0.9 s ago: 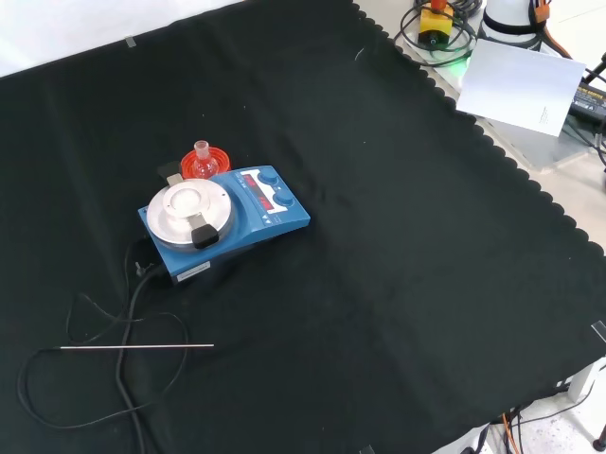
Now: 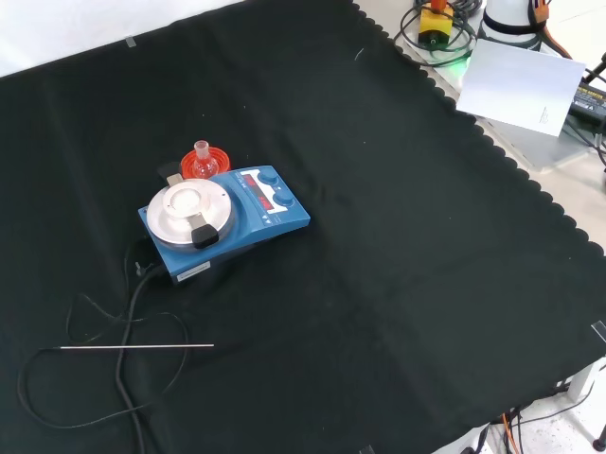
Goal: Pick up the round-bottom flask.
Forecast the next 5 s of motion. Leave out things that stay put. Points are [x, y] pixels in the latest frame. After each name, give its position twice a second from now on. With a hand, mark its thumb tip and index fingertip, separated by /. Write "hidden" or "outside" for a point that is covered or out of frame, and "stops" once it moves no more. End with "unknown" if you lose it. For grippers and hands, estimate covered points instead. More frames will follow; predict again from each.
five-fingered robot hand: outside outside outside [248, 51]/[194, 35] [241, 74]/[187, 56] [242, 118]/[191, 104] [237, 137]/[187, 123] [231, 149]/[186, 136] [226, 152]/[190, 142] [220, 153]/[189, 143] [216, 154]/[186, 144]

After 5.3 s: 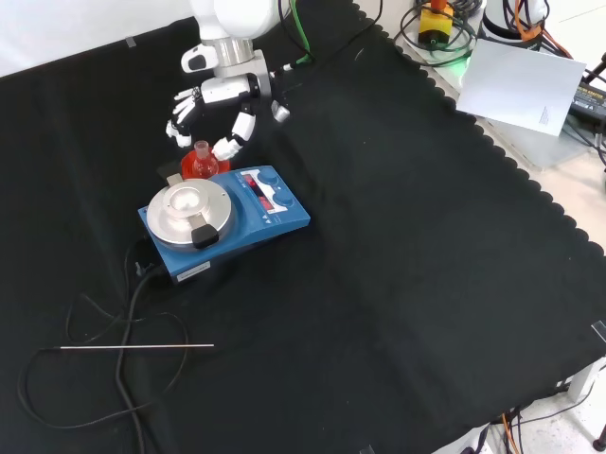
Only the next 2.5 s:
round-bottom glass flask: [205, 163] [205, 163] [205, 163] [205, 163] [205, 154] [205, 143]
five-fingered robot hand: [216, 154]/[186, 145] [213, 155]/[184, 145] [210, 155]/[188, 147] [212, 158]/[195, 149] [212, 149]/[195, 140] [211, 137]/[193, 128]

